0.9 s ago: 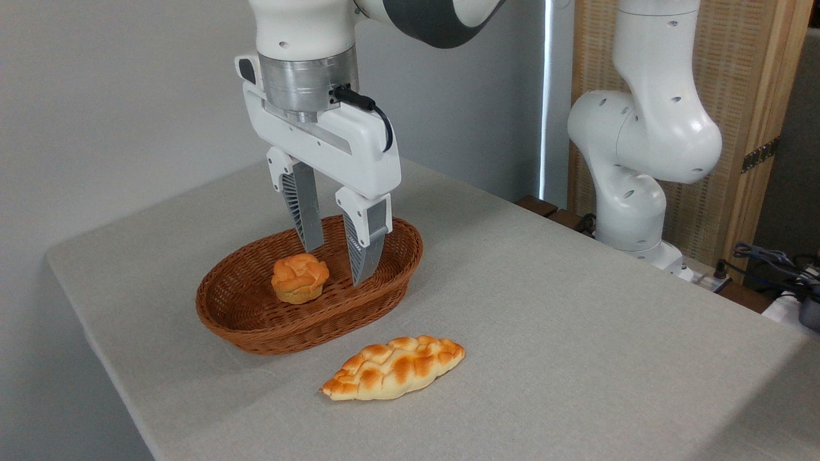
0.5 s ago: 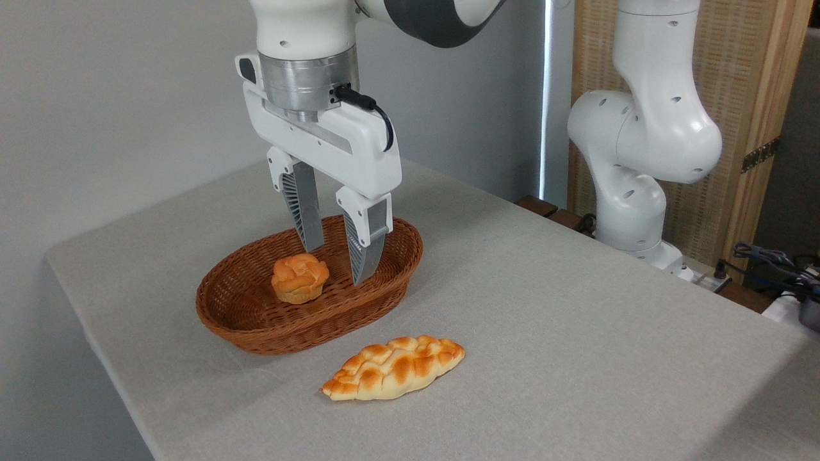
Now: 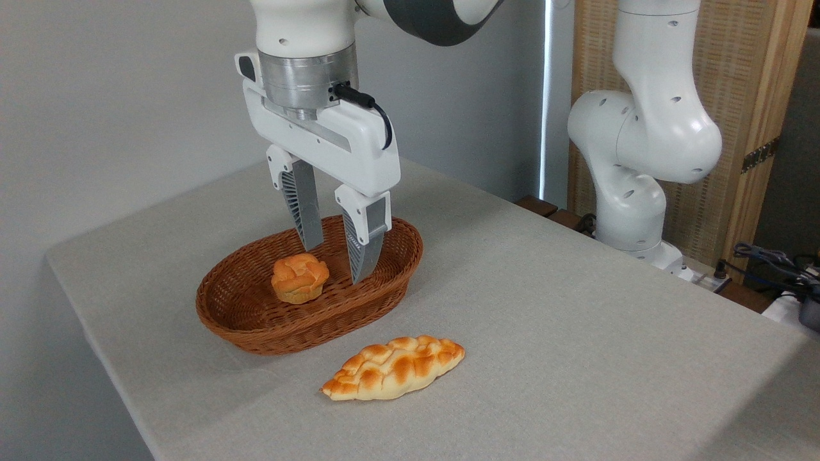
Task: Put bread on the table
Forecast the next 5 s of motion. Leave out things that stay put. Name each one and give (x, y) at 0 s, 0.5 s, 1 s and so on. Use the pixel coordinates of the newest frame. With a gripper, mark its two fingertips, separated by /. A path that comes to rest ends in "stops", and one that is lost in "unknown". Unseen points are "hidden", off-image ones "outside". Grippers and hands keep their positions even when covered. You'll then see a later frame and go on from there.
round orange muffin bread: (300, 278) (300, 278) (300, 278) (300, 278) (300, 279) (298, 280) (288, 277) (322, 270) (409, 282) (412, 310) (399, 318)
robot gripper: (310, 250)/(355, 284) (298, 247)/(332, 279) (286, 243)/(309, 274) (291, 255)/(310, 285) (294, 267)/(311, 296) (293, 273)/(307, 300) (283, 264)/(295, 287) (307, 254)/(331, 279) (386, 270)/(428, 298) (384, 273)/(432, 299) (383, 274)/(435, 300)

